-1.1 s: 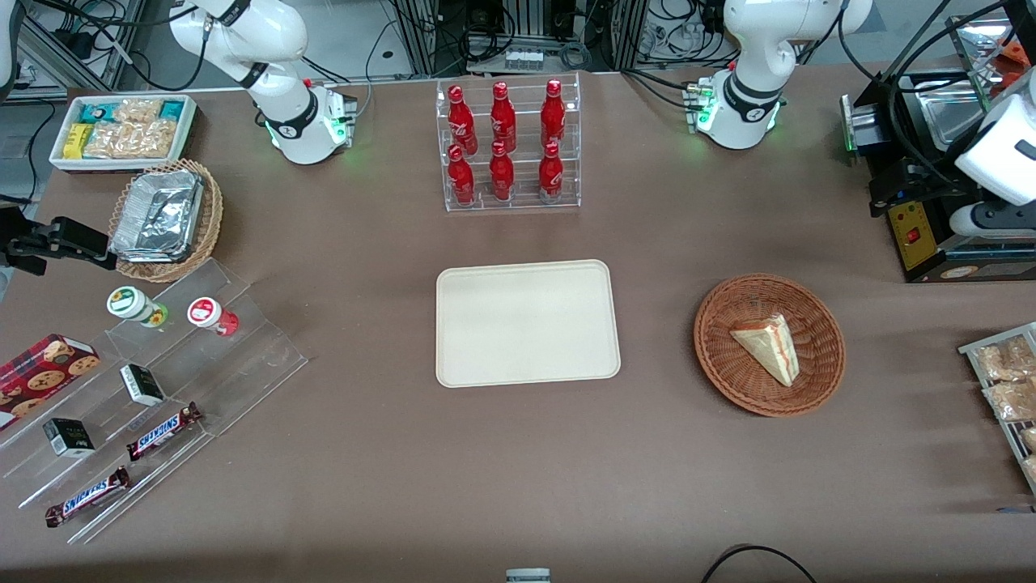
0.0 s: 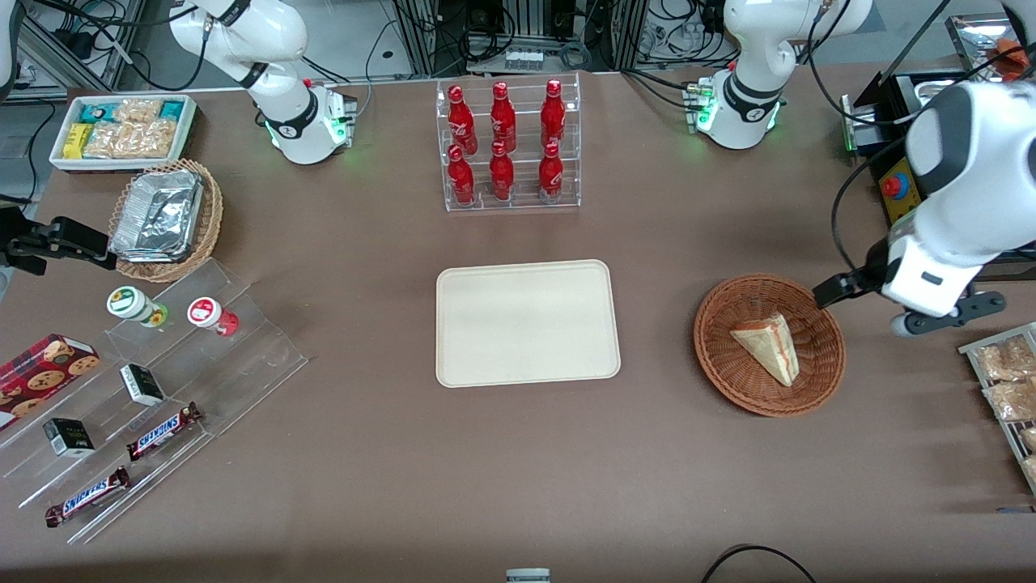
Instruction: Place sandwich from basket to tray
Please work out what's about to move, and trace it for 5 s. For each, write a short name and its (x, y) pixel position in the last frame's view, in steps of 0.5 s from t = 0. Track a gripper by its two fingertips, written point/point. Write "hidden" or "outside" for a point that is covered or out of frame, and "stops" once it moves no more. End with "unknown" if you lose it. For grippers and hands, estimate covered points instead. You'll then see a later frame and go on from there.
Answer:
triangular sandwich: (771, 347) (771, 347) (771, 347) (771, 347) (772, 349) (774, 351) (739, 344) (657, 335) (564, 330) (523, 327) (515, 321)
gripper: (819, 304)/(870, 288) (774, 325)/(811, 300) (766, 330)/(800, 306) (759, 339)/(793, 315) (757, 341)/(786, 319) (767, 338)/(777, 331) (767, 326)/(775, 323) (651, 304)/(660, 302) (562, 302)/(570, 302) (516, 301)/(523, 301) (514, 300)/(522, 300)

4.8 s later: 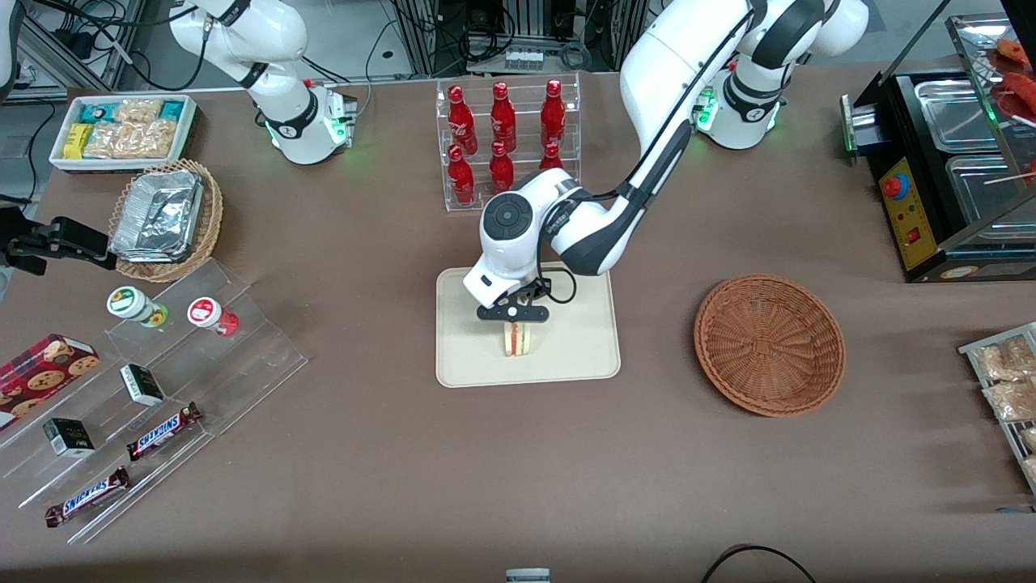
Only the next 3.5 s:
gripper: (515, 301)/(522, 301) (502, 302)/(529, 302) (510, 299)/(559, 296) (624, 294)/(681, 278) (730, 277)/(791, 259) (809, 265)/(874, 251) (842, 234)/(909, 226) (861, 212)/(927, 205)

